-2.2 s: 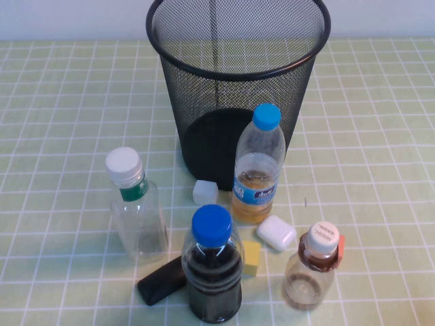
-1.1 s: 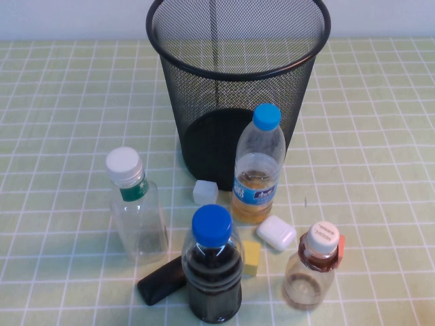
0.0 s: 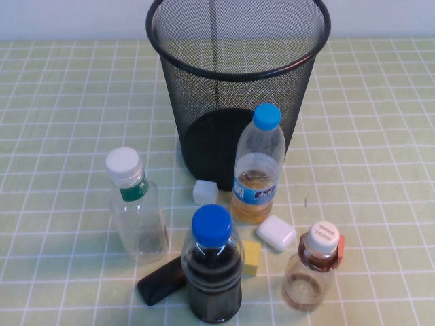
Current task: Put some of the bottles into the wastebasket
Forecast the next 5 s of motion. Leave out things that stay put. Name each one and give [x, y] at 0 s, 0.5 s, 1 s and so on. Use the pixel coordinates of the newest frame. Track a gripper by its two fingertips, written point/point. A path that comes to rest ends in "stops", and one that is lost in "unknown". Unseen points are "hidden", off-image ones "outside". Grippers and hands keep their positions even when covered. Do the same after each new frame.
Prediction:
small clear bottle with brown neck label: [312, 267] [312, 267] [312, 267] [312, 267] [312, 267] [312, 267] [311, 267] [329, 256] [377, 224] [425, 193] [369, 31]
right gripper: outside outside [420, 229]/[413, 241] [409, 244]/[384, 274] [378, 229]/[333, 275] [342, 214]/[294, 253] [325, 218]/[288, 249] [336, 204]/[309, 225] [379, 159]/[353, 181] [423, 114]/[398, 137] outside

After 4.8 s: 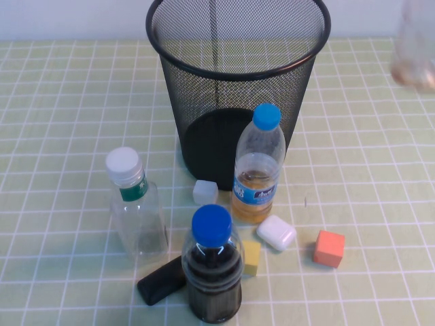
small clear bottle with brown neck label: [420, 24] [291, 42] [237, 81] [230, 122] [233, 134] [228, 137] stops
left gripper: outside outside outside outside outside outside outside outside [27, 220]/[33, 229] [84, 181]/[100, 196] [89, 159]/[136, 196]
right gripper: outside [231, 1]/[212, 4] [221, 8]/[206, 19] [221, 1]/[226, 11] outside outside outside [423, 264]/[412, 276] stops

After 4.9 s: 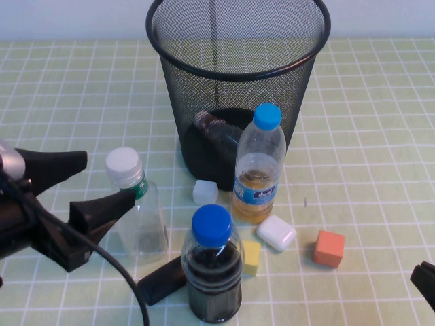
small clear bottle with brown neck label: [228, 137] [228, 137] [228, 137] [228, 137] [228, 137] [228, 137] [228, 137] [228, 142] [228, 145] stops
clear bottle with green neck label: [137, 208] [138, 208] [139, 208] [130, 177] [88, 20] [234, 3] [241, 48] [233, 81] [242, 75] stops
left gripper: [86, 160]/[135, 198] [100, 157]/[140, 188] [114, 155]/[145, 179] [109, 114]/[139, 134] outside outside outside [239, 5]/[260, 12] outside outside outside

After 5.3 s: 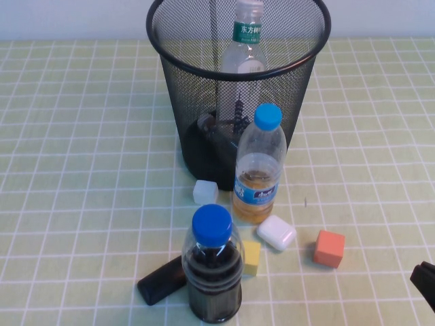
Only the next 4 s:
left gripper: outside [20, 280]/[31, 287] [35, 297]/[46, 304] [36, 298]/[46, 305] [36, 298]/[46, 305] [36, 298]/[46, 305] [36, 298]/[46, 305] [32, 294]/[42, 301] outside

